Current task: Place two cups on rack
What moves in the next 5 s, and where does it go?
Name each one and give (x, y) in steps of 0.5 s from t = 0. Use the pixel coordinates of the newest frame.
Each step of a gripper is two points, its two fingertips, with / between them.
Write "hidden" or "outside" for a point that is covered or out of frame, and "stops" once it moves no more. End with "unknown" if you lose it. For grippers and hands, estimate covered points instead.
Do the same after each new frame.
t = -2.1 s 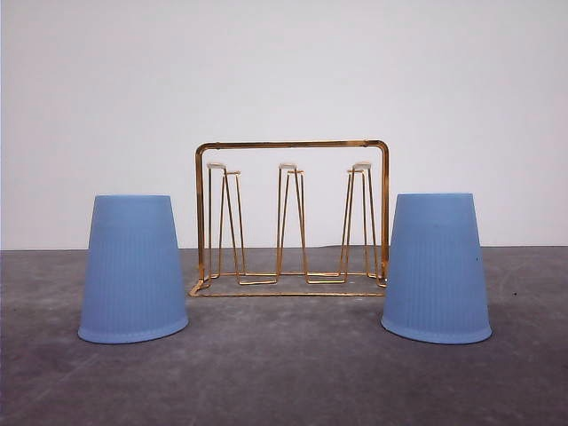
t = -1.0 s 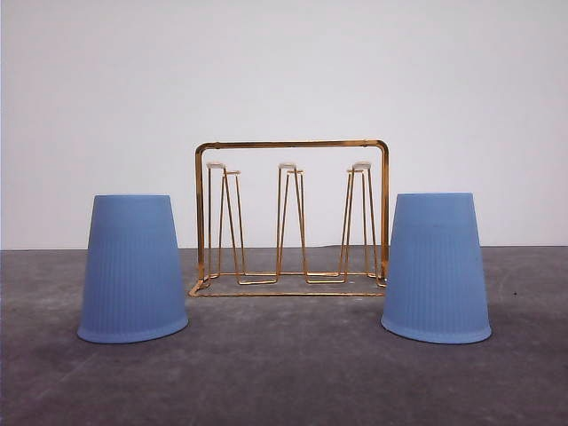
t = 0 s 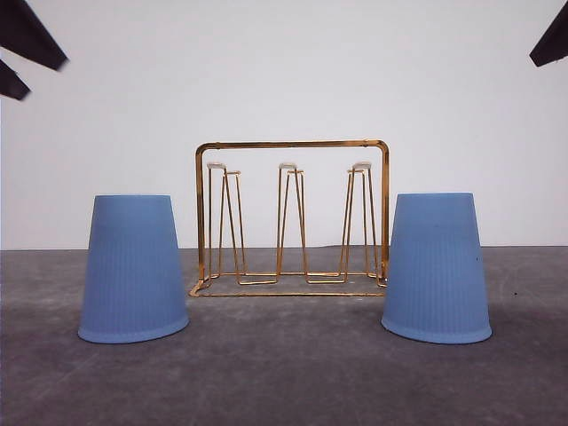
blue ribbed cup: (133, 269) (133, 269) (133, 266) (138, 216) (156, 100) (192, 107) (218, 206) stops
blue ribbed cup: (436, 268) (436, 268) (436, 268) (436, 268) (436, 268) (436, 268) (436, 268) (436, 268) (436, 268) (435, 267) (421, 202)
robot's left gripper: (40, 85)/(67, 63) (132, 173)/(169, 157) (151, 269)/(182, 263) (153, 225)/(172, 219) (171, 84)/(190, 76) (202, 123)/(221, 117) (220, 215)/(257, 208) (178, 151)/(214, 136) (74, 208)/(117, 186) outside/(22, 132) outside/(11, 121)
robot's right gripper: (532, 51)/(566, 62) (531, 50)/(566, 61) (535, 52)/outside (535, 52)/outside (535, 52)/outside (535, 52)/outside (535, 52)/outside (534, 52)/outside (467, 119)/(503, 136) (402, 229)/(441, 238) (416, 214)/(443, 225)

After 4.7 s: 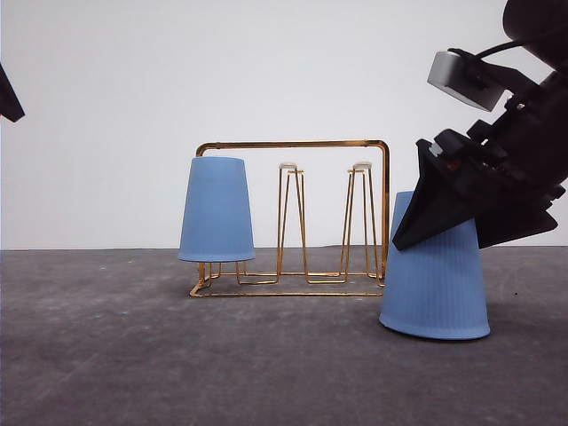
blue ribbed cup: (434, 265) (410, 147) (383, 90) (364, 174) (364, 209) stops
robot's left gripper: outside/(15, 119) outside/(9, 123) outside/(6, 125) outside/(6, 125) outside/(6, 125) outside/(6, 125) outside outside outside outside outside
robot's right gripper: (403, 248)/(427, 254) (399, 112)/(425, 124) (357, 68)/(380, 78) (338, 185)/(362, 191) (350, 183)/(390, 193) (430, 108)/(475, 127) (477, 160)/(514, 177) (488, 158)/(492, 159) stops

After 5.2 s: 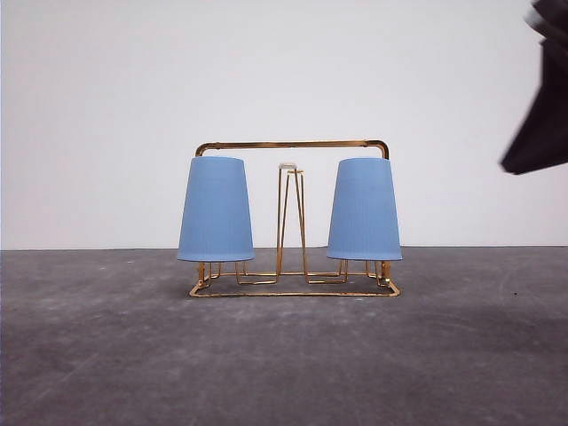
robot's right gripper: (492, 159)/(496, 160) outside outside stops

